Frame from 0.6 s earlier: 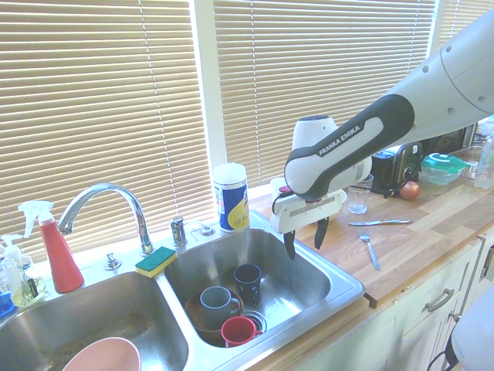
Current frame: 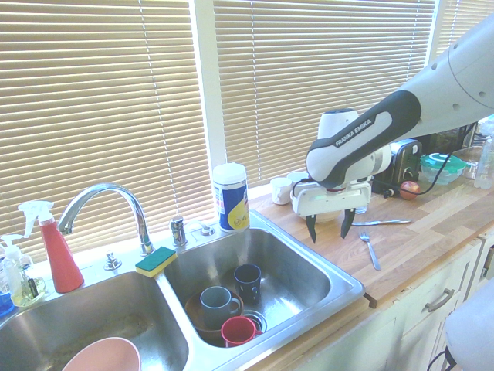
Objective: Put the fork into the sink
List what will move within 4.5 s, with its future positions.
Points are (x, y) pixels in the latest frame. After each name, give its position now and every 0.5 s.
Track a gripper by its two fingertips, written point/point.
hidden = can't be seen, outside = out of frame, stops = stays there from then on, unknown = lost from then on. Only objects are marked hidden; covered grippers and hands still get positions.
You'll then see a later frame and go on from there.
silver fork: (370, 250) (370, 250) (370, 250) (368, 250) (364, 250) (358, 243) (339, 219) (279, 238) (239, 281) (248, 296)
robot gripper: (315, 243)/(343, 239) (329, 245)/(354, 242) (342, 247)/(365, 246) (353, 248)/(370, 248) (358, 249)/(366, 249) (356, 242)/(359, 242) (335, 221)/(339, 219) (274, 238)/(277, 237) (235, 279)/(239, 277) (247, 296)/(250, 294)

